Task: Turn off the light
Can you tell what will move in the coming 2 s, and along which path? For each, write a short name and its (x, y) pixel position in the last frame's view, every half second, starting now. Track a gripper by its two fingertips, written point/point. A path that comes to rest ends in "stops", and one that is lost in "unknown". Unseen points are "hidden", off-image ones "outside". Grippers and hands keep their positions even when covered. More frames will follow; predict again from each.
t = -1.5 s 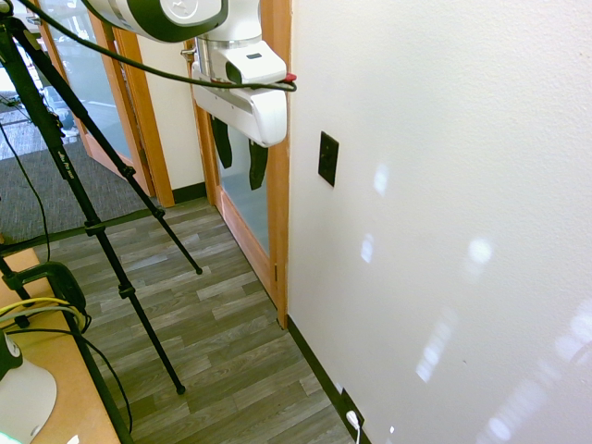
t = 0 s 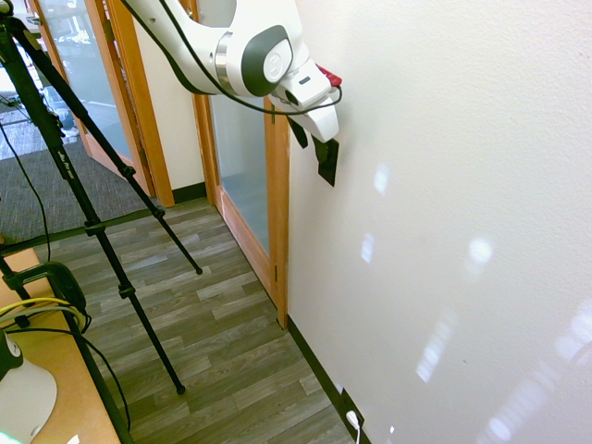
gripper: (335, 162)/(318, 147) (338, 163)/(331, 157) (334, 162)/(334, 161) stops

